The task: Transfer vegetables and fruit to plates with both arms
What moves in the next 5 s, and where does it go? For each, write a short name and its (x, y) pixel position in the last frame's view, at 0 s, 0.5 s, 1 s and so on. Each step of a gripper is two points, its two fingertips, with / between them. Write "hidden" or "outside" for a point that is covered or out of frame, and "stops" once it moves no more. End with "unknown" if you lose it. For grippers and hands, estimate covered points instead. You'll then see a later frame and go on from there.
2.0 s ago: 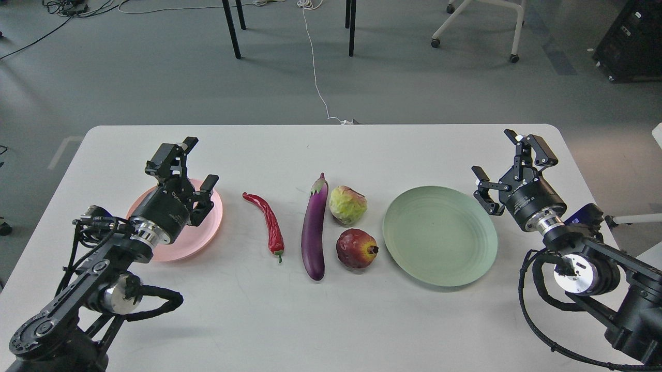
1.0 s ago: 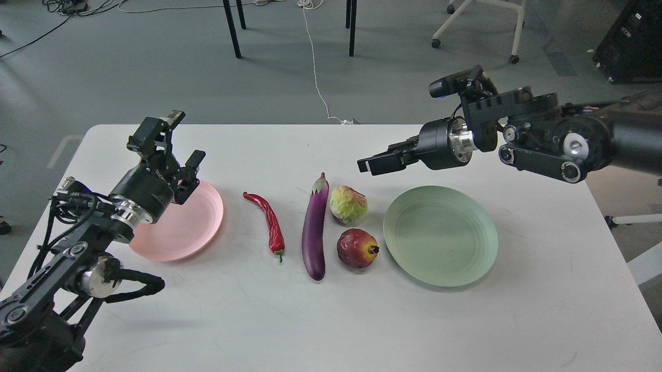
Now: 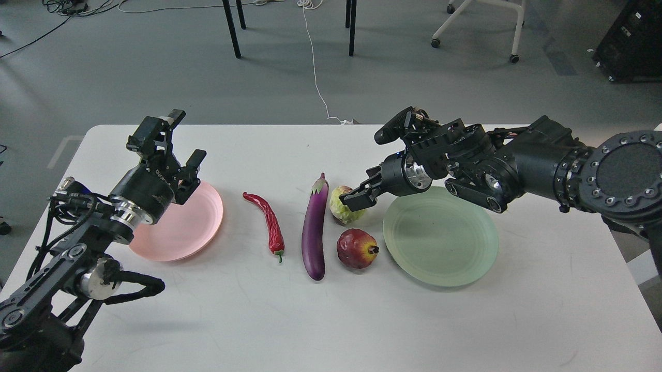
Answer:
yellow-green round fruit: (348, 206) (348, 206) (346, 204) (353, 193) (438, 191) (454, 206) stops
red pomegranate: (357, 249) (357, 249) (357, 249) (357, 249) (357, 249) (357, 249) (357, 249) (357, 248) (355, 236) (396, 205) (427, 248)
robot's right gripper: (344, 201)/(369, 178) (336, 208)/(360, 188) (342, 205)/(353, 196) (335, 190)/(346, 179) (436, 189)/(447, 176) (445, 213)/(468, 188) (376, 226)/(395, 197) (346, 259)/(362, 227) (346, 257)/(354, 242) (402, 210)/(412, 194) (437, 241)/(455, 212)

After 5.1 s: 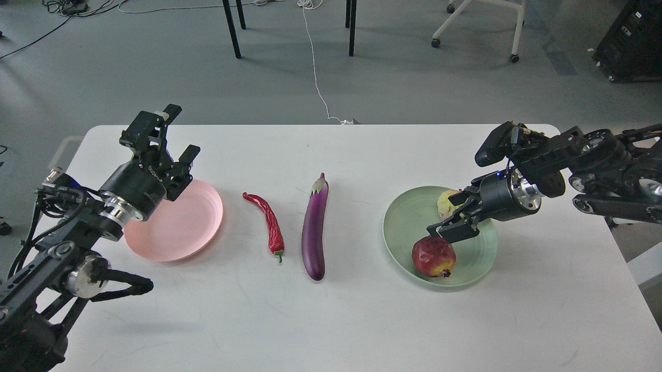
purple eggplant: (313, 227) (313, 227) (313, 227) (313, 227) (313, 227) (316, 228) (262, 217) (187, 203) (158, 217) stops
robot's left gripper: (181, 110)/(201, 147) (193, 93)/(205, 129) (336, 183)/(303, 175) (334, 203)/(300, 187) (337, 219)/(304, 204) (330, 222)/(322, 219) (328, 177)/(323, 176) (200, 195)/(191, 194) (185, 201)/(151, 198) (280, 177)/(246, 170) (297, 222)/(263, 217)
robot's right gripper: (433, 236)/(453, 208) (424, 116)/(439, 140) (514, 123)/(493, 162) (530, 131)/(507, 170) stops

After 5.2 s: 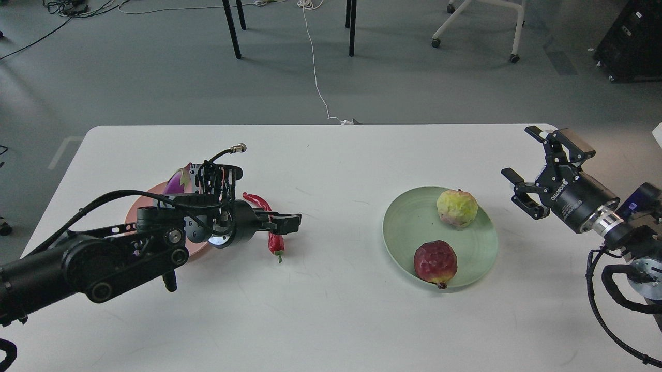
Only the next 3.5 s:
red chili pepper: (269, 224) (269, 224) (259, 220) (227, 207) (201, 205) (201, 217) stops
robot's left gripper: (299, 223)/(264, 218) (290, 229)/(256, 226) (284, 233)/(275, 232) (273, 203)/(266, 201) (212, 209)/(178, 202) (257, 123)/(232, 141) (205, 41)/(219, 86) (195, 94)/(225, 131)
robot's right gripper: (528, 129)/(505, 167) (528, 125)/(505, 165) (529, 126)/(505, 165) (528, 126)/(504, 165) (525, 127)/(501, 166) (534, 107)/(508, 148) (549, 83)/(519, 124) (539, 80)/(504, 119)

